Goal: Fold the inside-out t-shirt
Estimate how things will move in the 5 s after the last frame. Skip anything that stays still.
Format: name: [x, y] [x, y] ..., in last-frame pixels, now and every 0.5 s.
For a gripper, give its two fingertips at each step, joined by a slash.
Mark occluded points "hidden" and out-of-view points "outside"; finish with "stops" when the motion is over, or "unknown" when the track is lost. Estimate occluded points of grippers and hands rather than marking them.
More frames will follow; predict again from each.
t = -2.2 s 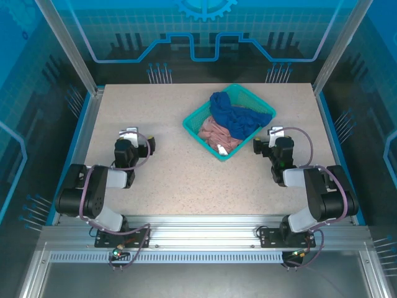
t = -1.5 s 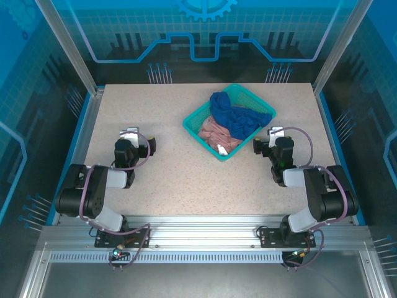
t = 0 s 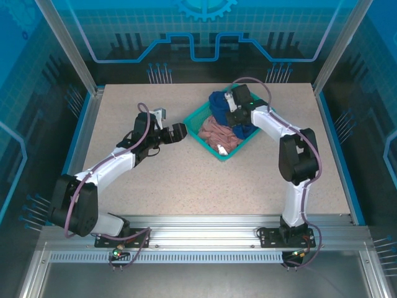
blue t-shirt: [236, 116] [209, 141] [183, 166] [167, 181] [167, 181] [167, 181] [167, 181] [170, 175] [174, 169] [178, 162] [183, 149]
green plastic basket: [230, 122] [230, 122] [230, 122] [230, 122] [252, 114] [279, 106] [298, 105] [304, 106] [307, 106] [311, 106] [311, 106]
pink garment: [226, 129] [226, 129] [226, 129] [226, 129] [251, 120] [278, 111] [297, 111] [302, 111] [305, 111] stops
robot's left gripper: [167, 132]/[184, 129] [137, 132]/[154, 122] [113, 137]/[129, 123] [142, 145]/[160, 135] [144, 143]/[162, 134] [147, 142]/[165, 134] [148, 153]/[168, 147] [168, 170]/[188, 170] [181, 139]/[181, 139] [171, 128]/[171, 128] [151, 114]/[152, 114]
robot's right gripper: [231, 120]/[233, 119] [203, 118]/[204, 117] [177, 155]/[192, 143] [233, 142]/[252, 145] [273, 127]/[276, 128] [269, 104]/[288, 103] [262, 110]/[279, 108] [222, 129]/[239, 123] [222, 152]/[238, 147] [209, 152]/[223, 149] [238, 109]/[238, 109]

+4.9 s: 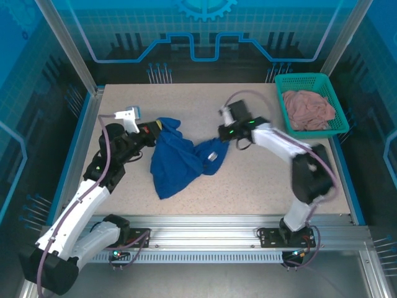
blue t-shirt: [182, 158] [189, 112] [203, 144] [200, 136] [196, 135] [197, 134] [198, 130] [194, 130] [177, 143] [171, 138] [173, 131]
robot's left gripper: [159, 122]/[159, 122] [127, 91]/[128, 91] [124, 100]/[124, 100] [123, 106]/[132, 100] [141, 137]/[154, 130] [135, 147]/[145, 137] [144, 134]/[144, 134] [151, 72]/[151, 72] [135, 61]/[135, 61] [172, 73]/[173, 73] [166, 64]/[167, 64]
robot's right gripper: [221, 133]/[222, 133] [275, 77]/[276, 77] [281, 80]/[282, 80] [259, 83]/[263, 83] [219, 139]/[232, 134] [178, 172]/[186, 163] [191, 152]/[191, 152] [254, 77]/[255, 77] [305, 67]/[306, 66] [209, 115]/[216, 109] [197, 145]/[209, 138]

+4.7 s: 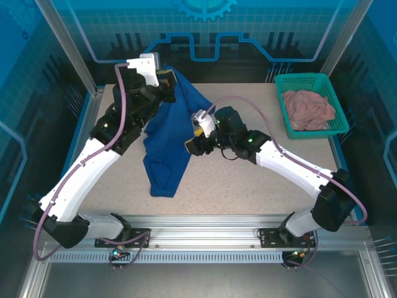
blue t-shirt: [171, 130] [174, 132] [172, 132] [170, 132] [170, 131] [179, 121] [175, 116] [176, 125] [186, 138] stops
robot's left gripper: [170, 72]/[171, 72] [165, 64]/[166, 64] [153, 60]/[154, 59] [150, 62]/[151, 62] [151, 62]/[151, 62] [131, 57]/[132, 57] [112, 46]/[112, 46] [144, 50]/[153, 48] [157, 134]/[176, 132] [178, 189]/[188, 188] [179, 187]/[179, 187]
robot's right gripper: [187, 143]/[196, 134] [192, 151]/[205, 142] [189, 151]/[189, 151] [196, 139]/[205, 136] [190, 141]/[191, 141] [229, 115]/[229, 115] [228, 134]/[228, 134] [222, 126]/[222, 126] [237, 133]/[237, 133] [242, 137]/[251, 137] [240, 152]/[249, 152]

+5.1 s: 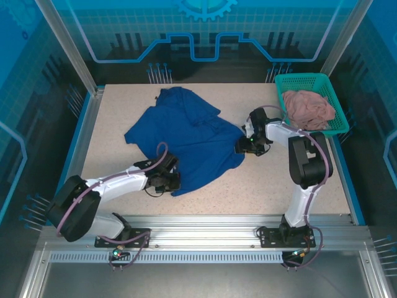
blue t-shirt: [185, 138] [184, 137] [183, 137] [184, 131] [200, 116] [201, 116] [207, 68] [205, 105] [206, 131] stops
robot's left gripper: [176, 187]/[177, 187] [170, 184]/[170, 184] [170, 186]/[170, 186] [165, 172]/[165, 172] [126, 80]/[126, 80] [135, 46]/[135, 46] [134, 21]/[134, 21] [168, 152]/[170, 151] [194, 166]/[207, 172] [223, 183]/[229, 192] [227, 185]/[227, 185]
robot's right gripper: [238, 152]/[247, 153] [236, 151]/[243, 150] [230, 147]/[237, 147] [238, 139]/[238, 139] [279, 70]/[280, 70] [282, 55]/[283, 55] [274, 13]/[275, 13] [258, 127]/[260, 127] [245, 142]/[256, 142] [252, 144]/[263, 145] [254, 145]/[264, 146]

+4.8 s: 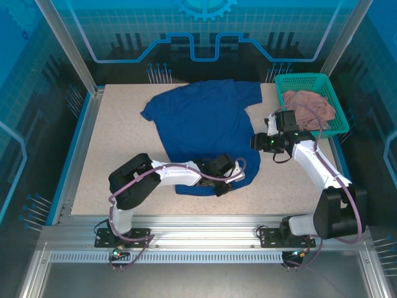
blue t-shirt: [206, 131] [206, 131] [206, 131] [206, 131] [204, 125] [203, 123] [202, 120] [204, 117] [207, 120] [210, 125] [212, 129]
robot's left gripper: [228, 186]/[228, 188] [223, 173]/[223, 174] [228, 181]/[232, 189] [229, 182]/[230, 182] [215, 141]/[215, 141] [213, 129]/[213, 129] [211, 123]/[211, 123] [221, 119]/[221, 119] [217, 119]/[217, 119] [234, 109]/[234, 109] [236, 113]/[236, 113]
robot's right gripper: [253, 144]/[264, 145] [255, 144]/[266, 145] [255, 144]/[266, 146] [256, 145]/[267, 146] [228, 174]/[236, 168] [210, 162]/[215, 157] [212, 140]/[216, 138] [198, 139]/[205, 134] [214, 139]/[224, 135] [201, 146]/[212, 134] [199, 137]/[210, 124]

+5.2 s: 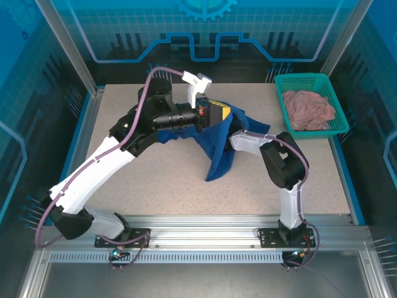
blue t-shirt: [213, 131] [214, 133] [212, 132] [212, 127] [213, 123] [214, 120] [210, 115] [216, 106] [220, 116] [219, 119] [220, 110]
robot's left gripper: [229, 110]/[230, 110] [222, 107]/[222, 107] [210, 92]/[211, 92] [176, 81]/[177, 81] [160, 97]/[160, 97] [166, 131]/[166, 131] [177, 120]/[191, 119] [218, 147]/[220, 149] [195, 119]/[206, 125] [200, 120]/[202, 121] [201, 143]/[208, 145]
robot's right gripper: [206, 135]/[218, 124] [207, 129]/[219, 117] [215, 143]/[225, 131] [221, 142]/[221, 142] [203, 129]/[203, 129] [222, 85]/[222, 85] [211, 85]/[211, 85] [222, 62]/[222, 62] [219, 78]/[219, 78] [213, 82]/[213, 82] [221, 66]/[221, 66]

